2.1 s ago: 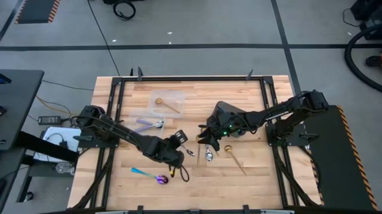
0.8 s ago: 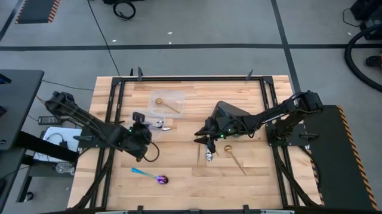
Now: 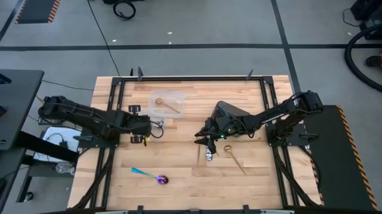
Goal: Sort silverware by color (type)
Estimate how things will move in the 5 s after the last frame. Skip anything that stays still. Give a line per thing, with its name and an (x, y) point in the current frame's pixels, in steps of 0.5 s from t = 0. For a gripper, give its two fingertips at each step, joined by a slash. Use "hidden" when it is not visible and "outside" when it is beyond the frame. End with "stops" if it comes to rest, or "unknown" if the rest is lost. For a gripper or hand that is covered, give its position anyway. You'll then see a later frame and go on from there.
gold spoon: (235, 158) (235, 158) (235, 158) (235, 158) (235, 158) (235, 158) hidden hidden hidden (227, 155) (216, 146)
robot's left gripper: (142, 121)/(142, 123) (141, 119)/(141, 122) (142, 117)/(142, 124) (152, 114)/(153, 121) (164, 119)/(165, 126) (174, 125)/(174, 132) (179, 126)/(179, 134) (180, 126)/(180, 134) (181, 142)/(179, 149) (183, 141)/(181, 149) (189, 138)/(189, 146)
robot's right gripper: (194, 142)/(195, 136) (195, 143)/(195, 137) (195, 144)/(196, 138) (199, 142)/(201, 136) (205, 147)/(208, 142) (217, 152)/(219, 147) (227, 156)/(230, 151) (230, 158)/(233, 153) (231, 156)/(231, 156) (227, 152)/(227, 152) (215, 142)/(215, 141)

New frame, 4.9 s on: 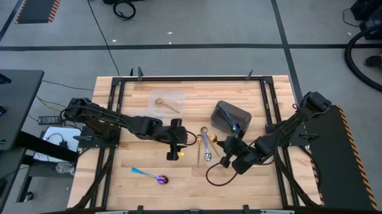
gold spoon: (219, 146) (206, 143) (201, 139) (198, 135) (196, 130) (191, 123) (184, 115) hidden hidden (187, 108) (190, 115)
robot's left gripper: (187, 139)/(186, 146) (198, 137)/(197, 145) (205, 135)/(205, 144) (207, 132)/(206, 136) (203, 133)/(203, 134) (193, 129)/(193, 130) (182, 118)/(182, 119) (171, 116)/(171, 117) (173, 110)/(173, 111) (193, 111)/(193, 113) (200, 116)/(200, 117)
robot's right gripper: (218, 143)/(218, 143) (205, 140)/(205, 139) (198, 137)/(198, 136) (198, 136)/(198, 134) (199, 137)/(200, 132) (199, 145)/(201, 134) (196, 151)/(197, 141) (197, 151)/(198, 141) (198, 143)/(200, 134) (192, 125)/(196, 115) (191, 123)/(193, 114)

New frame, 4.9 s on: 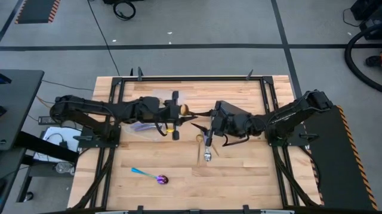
gold spoon: (189, 115) (194, 118) (193, 115) (192, 114) (191, 105) (190, 105) (190, 110) (190, 112) (190, 114) (187, 117) (181, 116)
robot's left gripper: (198, 115)/(198, 116) (200, 117)/(200, 118) (199, 114)/(199, 117) (192, 108)/(194, 117) (182, 114)/(181, 122) (188, 114)/(185, 120) (196, 117)/(191, 119) (197, 115)/(193, 116) (196, 115)/(194, 116) (193, 116)/(192, 117) (186, 115)/(185, 115)
robot's right gripper: (191, 123)/(193, 114) (192, 119)/(193, 116) (193, 117)/(193, 117) (193, 119)/(193, 118) (195, 116)/(195, 115) (196, 119)/(196, 119) (198, 127)/(199, 126) (198, 130)/(199, 129) (198, 131)/(198, 131) (196, 131)/(197, 128) (196, 126)/(198, 120)

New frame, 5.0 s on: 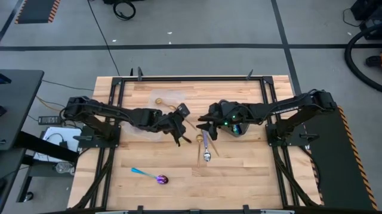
gold spoon: (181, 116) (173, 114) hidden hidden (167, 107) (166, 107) (165, 106) (164, 106) (163, 107) stops
robot's left gripper: (186, 115)/(185, 115) (181, 114)/(180, 115) (178, 114)/(177, 115) (174, 109)/(174, 110) (170, 103)/(170, 104) (171, 101)/(171, 101) (168, 103)/(168, 103) (164, 104)/(164, 105) (165, 103)/(164, 105) (167, 99)/(165, 103) (169, 99)/(167, 104)
robot's right gripper: (196, 126)/(198, 120) (196, 131)/(198, 124) (192, 144)/(194, 136) (193, 150)/(195, 143) (194, 154)/(195, 146) stops

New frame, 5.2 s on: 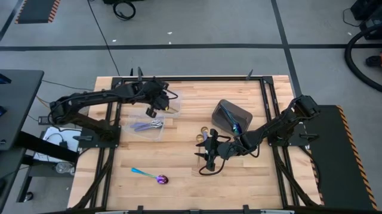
iridescent purple and blue spoon: (152, 176) (152, 176) (152, 176) (152, 176) (152, 176) (152, 176) (153, 173) (155, 171) (161, 168) (170, 164) (180, 160)
robot's left gripper: (169, 99)/(167, 104) (171, 121)/(169, 126) (160, 149)/(157, 154) (152, 164)/(150, 169) (153, 172)/(152, 177) (150, 173)/(149, 179) (150, 175)/(150, 176) (154, 168)/(154, 169) (158, 166)/(158, 166) (164, 162)/(164, 162) (177, 158)/(177, 158)
robot's right gripper: (195, 154)/(196, 146) (195, 153)/(196, 145) (193, 149)/(194, 141) (190, 146)/(191, 138) (189, 144)/(190, 136) (189, 145)/(190, 137) (189, 145)/(190, 137) (189, 145)/(190, 137) (190, 144)/(191, 137) (189, 144)/(190, 137) (192, 147)/(193, 141)

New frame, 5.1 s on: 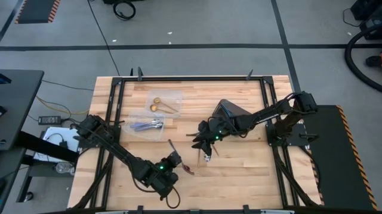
iridescent purple and blue spoon: (181, 159) (189, 157) (196, 152) (199, 153) (199, 149) (201, 144) (209, 138) (216, 132) (224, 126) (230, 121) (232, 122)
robot's left gripper: (180, 157)/(180, 157) (187, 155)/(187, 155) (194, 150)/(194, 150) (197, 150)/(197, 150) (198, 146)/(198, 146) (199, 145)/(197, 146) (199, 162)/(196, 165) (194, 163)/(192, 167) (194, 167)/(192, 170) (192, 162)/(191, 167) (191, 161)/(190, 166)
robot's right gripper: (192, 147)/(193, 141) (191, 144)/(192, 140) (191, 144)/(192, 141) (189, 141)/(189, 138) (188, 138)/(188, 138) (189, 133)/(189, 133) (195, 131)/(195, 131) (205, 122)/(205, 122) (213, 114)/(213, 113) (220, 106)/(221, 106) (225, 109)/(225, 108)

